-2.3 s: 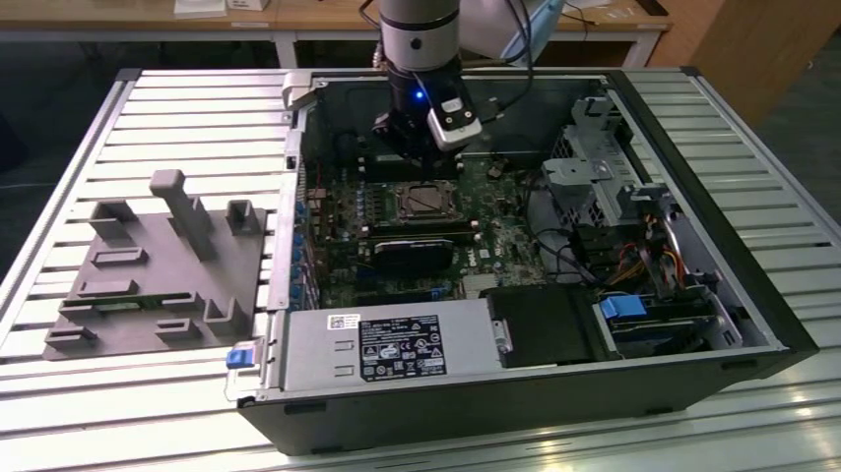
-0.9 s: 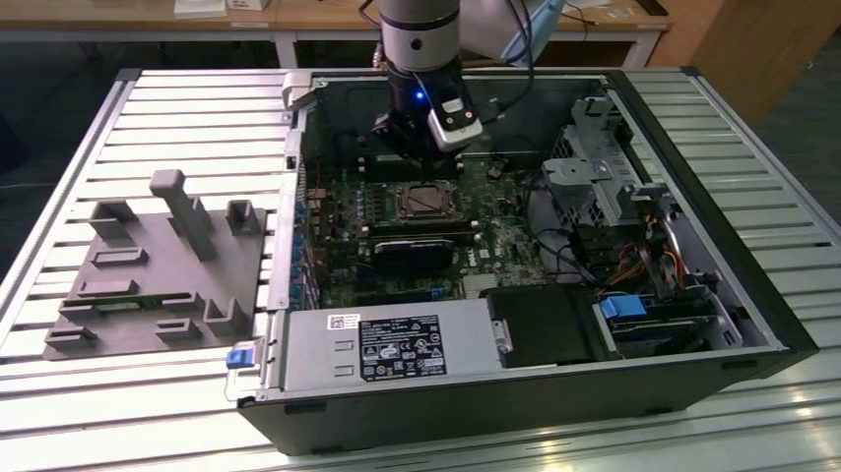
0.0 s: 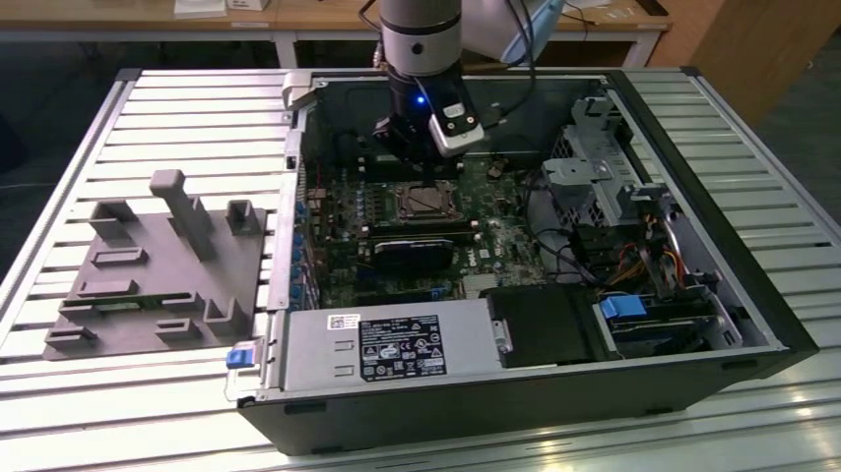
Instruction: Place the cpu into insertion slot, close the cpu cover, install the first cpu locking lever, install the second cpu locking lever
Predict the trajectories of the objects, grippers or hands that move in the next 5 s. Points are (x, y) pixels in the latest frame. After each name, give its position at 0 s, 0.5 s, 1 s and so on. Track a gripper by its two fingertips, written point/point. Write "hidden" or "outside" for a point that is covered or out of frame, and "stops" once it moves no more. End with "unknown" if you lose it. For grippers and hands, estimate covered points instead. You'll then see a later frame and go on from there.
gripper: (432, 182)/(432, 182) (433, 186)/(432, 186) (433, 190)/(433, 190) (434, 193)/(434, 193) (435, 196)/(434, 196) (434, 197)/(434, 197) (428, 200)/(428, 200) (428, 201)/(427, 201) (427, 201)/(427, 200) stops

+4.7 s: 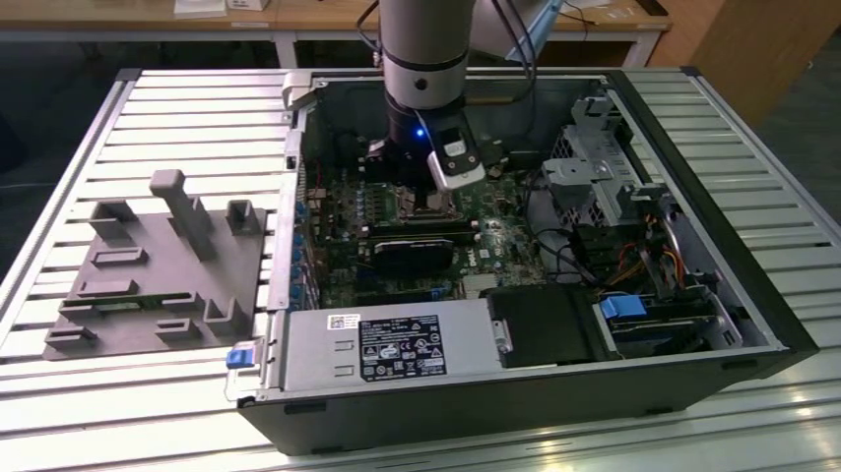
gripper: (424, 203)/(423, 203) (422, 206)/(422, 206) (422, 206)/(422, 206) (420, 204)/(420, 204) (420, 207)/(419, 207) (419, 208)/(419, 208) (418, 209)/(418, 209) (416, 212)/(415, 212) (412, 212)/(412, 212) stops

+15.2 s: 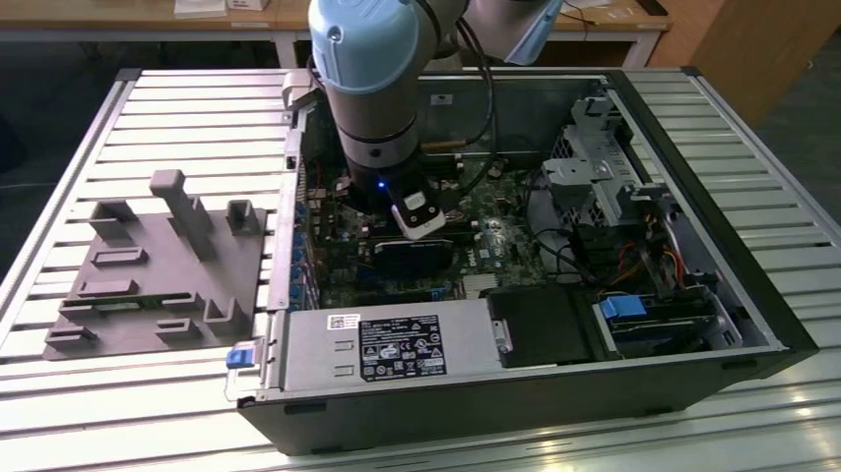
gripper: (395, 223)/(395, 223) (395, 222)/(394, 222) (395, 221)/(394, 221) (395, 219)/(394, 219) (394, 217)/(394, 217) (394, 215)/(393, 215) (394, 214)/(393, 214) (394, 215)/(393, 215) (394, 215)/(393, 215) (394, 210)/(393, 210) (394, 205)/(394, 205)

